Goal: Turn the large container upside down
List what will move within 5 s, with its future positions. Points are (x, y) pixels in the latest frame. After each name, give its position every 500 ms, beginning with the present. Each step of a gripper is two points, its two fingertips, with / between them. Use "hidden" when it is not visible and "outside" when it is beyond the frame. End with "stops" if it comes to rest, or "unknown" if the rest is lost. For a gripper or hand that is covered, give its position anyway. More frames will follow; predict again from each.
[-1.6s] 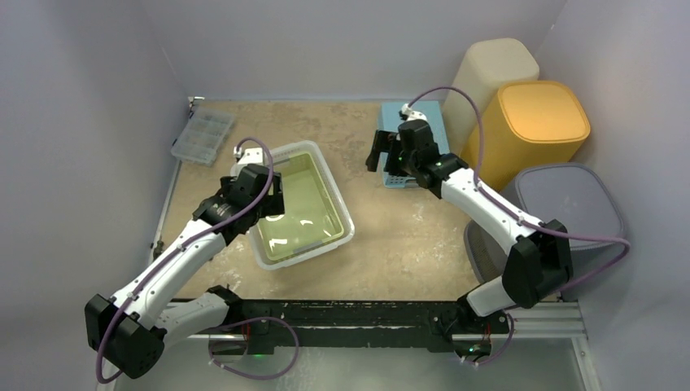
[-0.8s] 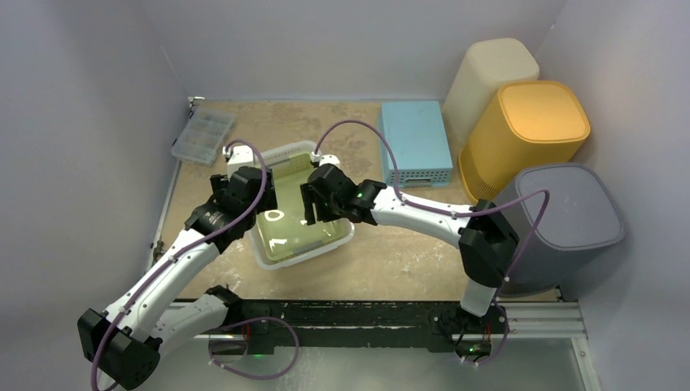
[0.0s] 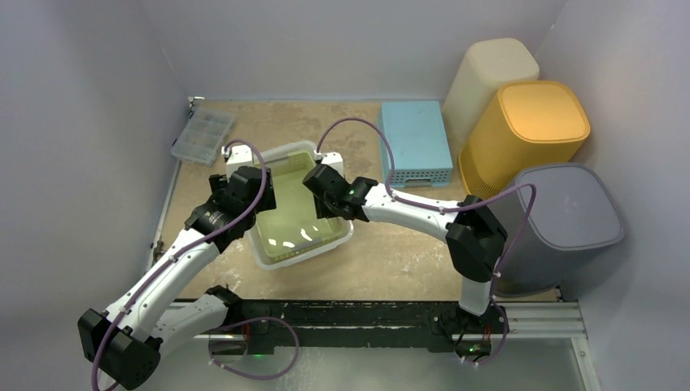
green perforated basket: (300, 207) (300, 207) (300, 206) (317, 215) (339, 232) (340, 200) (344, 162) (334, 154) (322, 154) (315, 153) (311, 152)
large white perforated basket: (299, 205) (300, 205) (301, 204) (318, 213) (339, 230) stops
robot's left gripper: (231, 197)/(264, 192) (231, 197)/(264, 193) (231, 198)/(264, 193) (237, 203)/(269, 198) (246, 200)/(277, 195) (252, 187)/(282, 179) (257, 186)/(283, 181) (298, 205)/(314, 203) (309, 198)/(320, 196) (314, 192)/(322, 190) (314, 187)/(318, 185)
robot's right gripper: (321, 210)/(334, 207) (322, 213)/(335, 210) (332, 214)/(333, 214) (360, 233)/(361, 233) (376, 249)/(377, 249) (371, 225)/(371, 225) (372, 194)/(372, 195) (366, 185)/(366, 185) (354, 186)/(354, 186) (346, 188)/(346, 188) (338, 189)/(339, 190)

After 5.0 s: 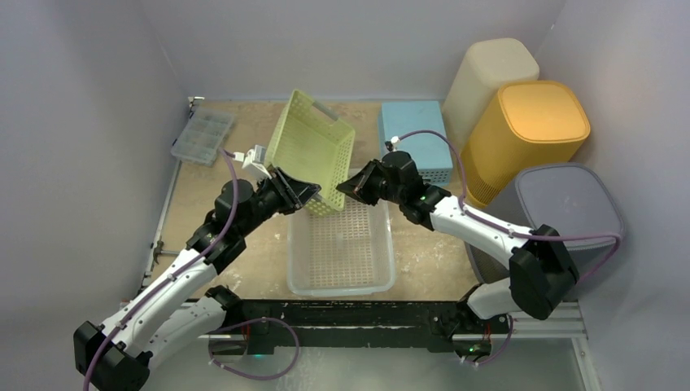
green perforated basket: (310, 152) (309, 151) (308, 150) (307, 149) (273, 144) (267, 157) (263, 171) (262, 180) (260, 181) (261, 182) (258, 188)
large white perforated basket: (341, 232) (341, 232) (341, 232) (341, 232) (341, 232) (341, 232) (341, 232) (343, 232) (360, 231) (370, 231) (371, 231)
robot's left gripper: (314, 186)/(318, 185) (310, 185)/(313, 184) (307, 183)/(311, 182) (298, 174)/(302, 173) (269, 143)/(275, 143) (260, 130)/(266, 132) (269, 164)/(273, 168) (275, 180)/(279, 184) (280, 194)/(284, 198) (287, 199)/(293, 203) (293, 207)/(300, 211)
robot's right gripper: (338, 189)/(338, 190) (331, 191)/(331, 191) (328, 191)/(328, 192) (319, 197)/(327, 203) (327, 196)/(343, 205) (338, 202)/(356, 212) (341, 207)/(361, 217) (355, 214)/(381, 223) (373, 213)/(402, 222) (381, 225)/(410, 230) (387, 233)/(416, 237)

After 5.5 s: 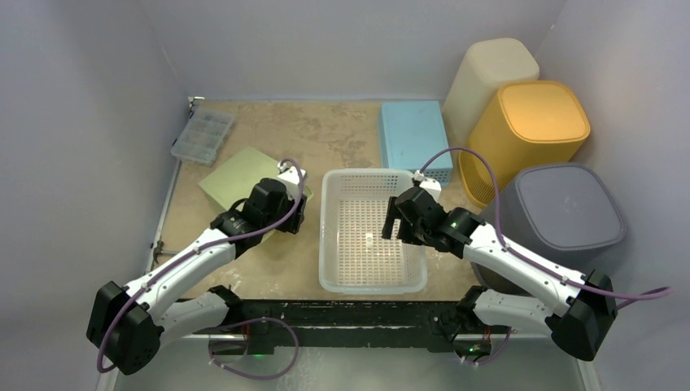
green perforated basket: (254, 194) (252, 202) (249, 209) (251, 215) (252, 216) (252, 216) (252, 216) (258, 207) (268, 190) (275, 178) (277, 175)
robot's left gripper: (290, 213)/(303, 218) (286, 215)/(304, 221) (286, 221)/(308, 229) (291, 221)/(314, 230) (280, 216)/(314, 224) (223, 204)/(258, 191) (204, 228)/(232, 207) (226, 227)/(244, 210) (243, 196)/(258, 186) (244, 162)/(260, 151) (230, 173)/(248, 162)
robot's right gripper: (385, 230)/(414, 235) (375, 223)/(405, 228) (360, 211)/(390, 215) (359, 209)/(389, 214) (355, 203)/(385, 209) (315, 183)/(344, 182) (264, 194)/(292, 184) (270, 207)/(296, 195) (283, 201)/(310, 193) (270, 196)/(296, 187) (279, 182)/(308, 178)

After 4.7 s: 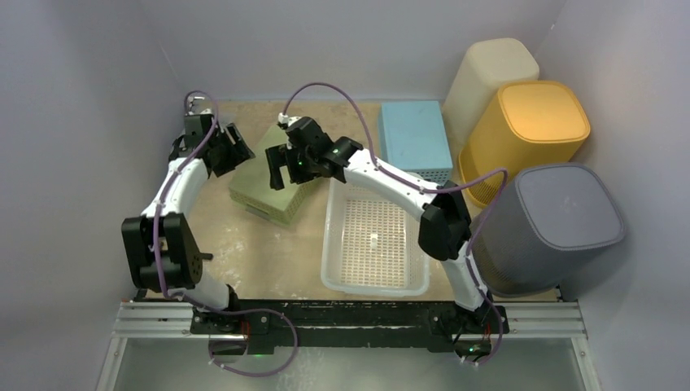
green perforated basket: (277, 175) (277, 175) (259, 165) (261, 158) (263, 151) (265, 145) (268, 139) stops
large white perforated basket: (377, 233) (377, 233) (377, 233) (377, 233) (376, 233) (373, 232) (370, 232) (361, 231) (342, 231) (329, 232) (325, 230)
robot's left gripper: (236, 165)/(253, 155) (237, 194)/(254, 183) (254, 212)/(267, 199) (257, 203)/(268, 191) (265, 177)/(274, 164) (276, 164)/(284, 151) (285, 172)/(299, 165) (306, 206)/(320, 204) (300, 224)/(307, 223) (290, 238)/(294, 237) (289, 238)/(293, 237)
robot's right gripper: (273, 186)/(301, 176) (285, 184)/(314, 183) (264, 172)/(288, 167) (287, 148)/(312, 143) (352, 176)/(382, 179) (396, 198)/(426, 211) (409, 219)/(437, 233) (396, 223)/(411, 229) (376, 224)/(388, 227) (364, 222)/(374, 225) (363, 217)/(368, 219)

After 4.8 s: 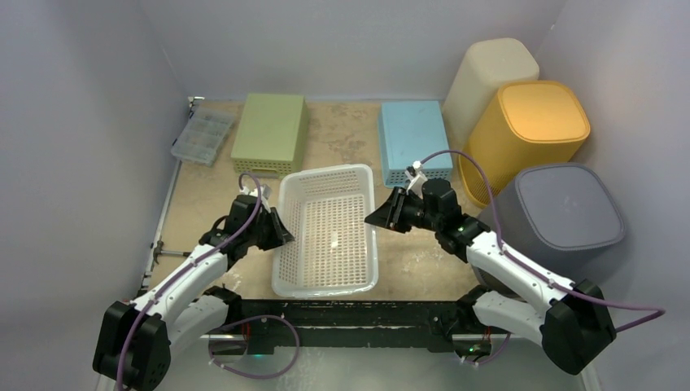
large white perforated basket: (326, 231) (325, 228) (326, 226) (336, 216) (335, 208) (334, 196) (339, 197) (331, 229) (332, 248) (337, 254) (339, 259)
robot's left gripper: (290, 238)/(293, 237) (288, 237)/(292, 236) (284, 233)/(299, 228) (255, 192)/(279, 187) (236, 197)/(265, 190) (227, 205)/(252, 191) (228, 205)/(251, 190) (219, 205)/(243, 190) (210, 203)/(236, 187) (211, 203)/(237, 187) (216, 206)/(241, 191)
robot's right gripper: (365, 220)/(370, 222) (363, 216)/(365, 216) (366, 217)/(366, 217) (375, 200)/(376, 200) (362, 190)/(363, 190) (350, 182)/(350, 182) (336, 193)/(337, 192) (314, 245)/(314, 244) (313, 283)/(313, 282) (324, 296)/(325, 296) (322, 307)/(324, 299)

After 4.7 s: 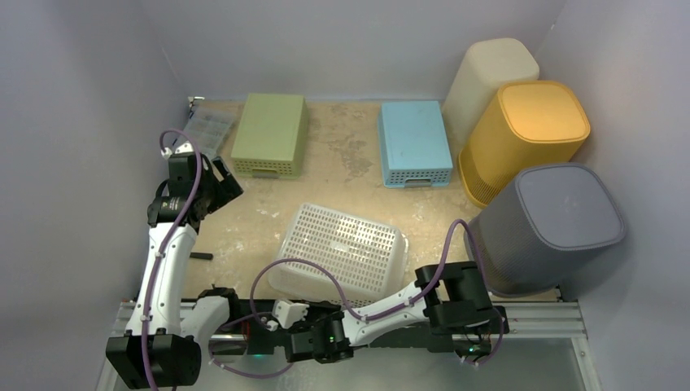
large white perforated basket: (339, 259) (339, 259) (339, 259) (339, 259) (339, 259) (339, 259) (337, 259) (334, 258) (326, 244) (327, 236) (331, 233)
robot's left gripper: (213, 203)/(239, 188) (218, 205)/(243, 190) (226, 209)/(251, 195) (248, 216)/(270, 205) (257, 218)/(277, 209) (260, 217)/(279, 209) (266, 218)/(284, 211) (284, 226)/(301, 221) (277, 224)/(293, 221) (277, 219)/(293, 215) (279, 221)/(296, 216)
robot's right gripper: (323, 305)/(325, 300) (316, 311)/(322, 296) (310, 300)/(339, 278) (358, 252)/(393, 254) (338, 246)/(373, 243) (357, 206)/(388, 209) (371, 235)/(401, 241) (364, 247)/(392, 255) (347, 228)/(378, 230) (346, 218)/(377, 219) (350, 211)/(381, 213)

